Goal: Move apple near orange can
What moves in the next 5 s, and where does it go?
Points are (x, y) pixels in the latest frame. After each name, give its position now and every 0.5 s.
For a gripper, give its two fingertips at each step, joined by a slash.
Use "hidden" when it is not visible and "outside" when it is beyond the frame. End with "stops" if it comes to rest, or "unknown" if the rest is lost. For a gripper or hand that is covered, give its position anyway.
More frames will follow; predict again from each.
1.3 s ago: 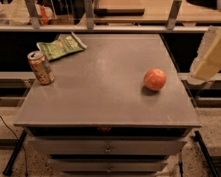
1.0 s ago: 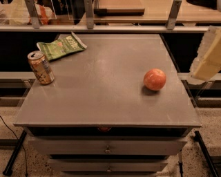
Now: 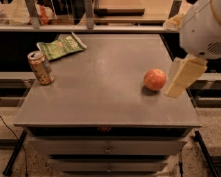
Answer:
red apple: (155, 80) (155, 80) (155, 80) (155, 80) (155, 80) (155, 80) (155, 80) (155, 80) (154, 79) (153, 77) (153, 66)
robot gripper: (168, 97)/(165, 25) (159, 103)/(158, 37) (155, 101)/(154, 40) (157, 92)/(159, 39) (159, 90)/(163, 44) (159, 93)/(162, 50) (158, 94)/(162, 54) (155, 94)/(159, 58) (149, 90)/(152, 64) (146, 86)/(148, 67) (146, 76)/(147, 55)

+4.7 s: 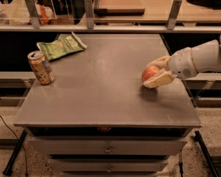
red apple: (153, 77) (150, 67) (144, 68) (120, 72) (96, 76) (83, 73) (73, 71) (66, 72) (64, 75) (63, 74) (62, 74)
robot gripper: (146, 85)/(147, 66) (144, 76)/(145, 56) (137, 78)/(138, 57) (114, 82)/(114, 62) (91, 87)/(89, 67) (77, 83)/(76, 64) (67, 82)/(66, 62) (60, 82)/(60, 62) (58, 84)/(58, 65) (59, 88)/(60, 62) (60, 91)/(62, 58)

